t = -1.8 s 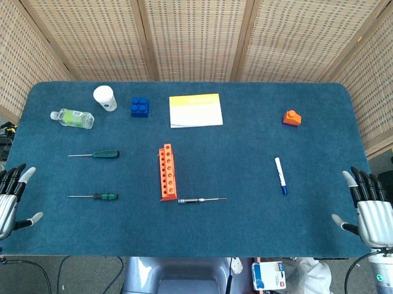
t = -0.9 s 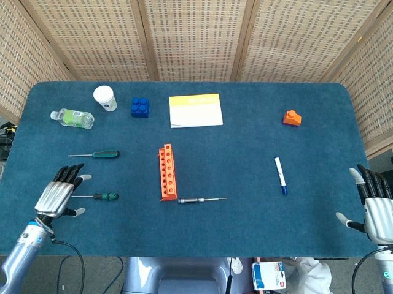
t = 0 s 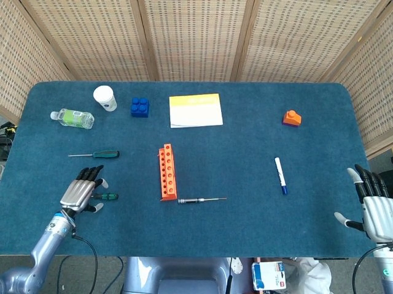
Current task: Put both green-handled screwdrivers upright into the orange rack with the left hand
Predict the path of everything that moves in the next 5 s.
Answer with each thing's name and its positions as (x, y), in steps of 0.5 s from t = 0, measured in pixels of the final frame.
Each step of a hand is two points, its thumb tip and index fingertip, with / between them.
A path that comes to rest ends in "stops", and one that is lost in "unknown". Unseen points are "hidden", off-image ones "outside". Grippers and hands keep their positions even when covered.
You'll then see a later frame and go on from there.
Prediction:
green and black ribbed screwdriver: (98, 197) (98, 197) (98, 198) (99, 195) (118, 186) (139, 178) (163, 177) (168, 177) (172, 177) stops
left robot hand: (103, 205)/(107, 187) (106, 203)/(109, 190) (107, 202)/(111, 192) (109, 199)/(111, 189) (121, 191)/(124, 178) (137, 184)/(141, 169) (162, 183)/(165, 170) (168, 182)/(171, 170) (171, 182)/(174, 170) stops

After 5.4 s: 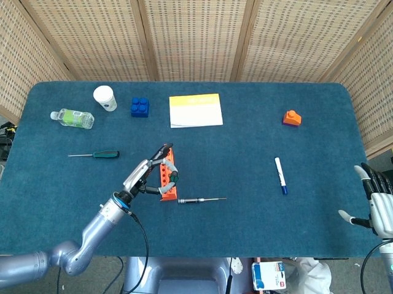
green and black ribbed screwdriver: (174, 178) (168, 185) stops
teal-green smooth-handled screwdriver: (99, 155) (99, 155) (99, 155) (99, 155) (99, 155) (99, 155) (99, 155) (99, 155) (104, 152) (121, 145) (144, 142)
left robot hand: (174, 183)/(176, 171) (168, 190)/(170, 179) (166, 191)/(168, 179) (161, 190)/(164, 169) (137, 181)/(138, 149) (103, 164)/(104, 139) (106, 163)/(106, 145) (110, 161)/(111, 148) (115, 155)/(115, 145) (128, 148)/(127, 136) (147, 147)/(146, 133)

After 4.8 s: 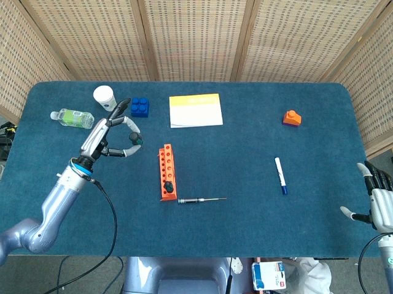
teal-green smooth-handled screwdriver: (137, 140) (155, 145) (160, 145) (165, 145) (165, 149) (165, 153) (166, 156) (164, 157) (163, 153) (163, 152) (166, 151)
left robot hand: (139, 146)/(139, 132) (157, 149)/(157, 136) (163, 150)/(162, 137) (167, 150)/(166, 137) (168, 154)/(167, 141) (169, 158)/(167, 145) (170, 162)/(168, 148) (167, 162)/(165, 149) (163, 158)/(166, 137) (135, 162)/(131, 116) (115, 135)/(139, 118)

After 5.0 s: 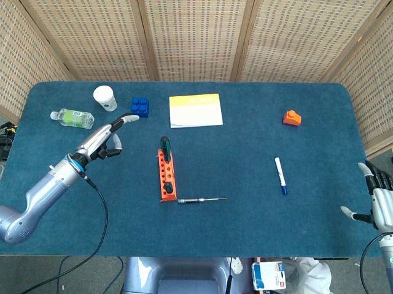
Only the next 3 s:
left robot hand: (115, 135)/(139, 118) (147, 137)/(170, 126) (156, 141)/(177, 134) (157, 142)/(177, 138) (155, 142)/(177, 139) (156, 145)/(180, 142) (154, 142)/(178, 135)

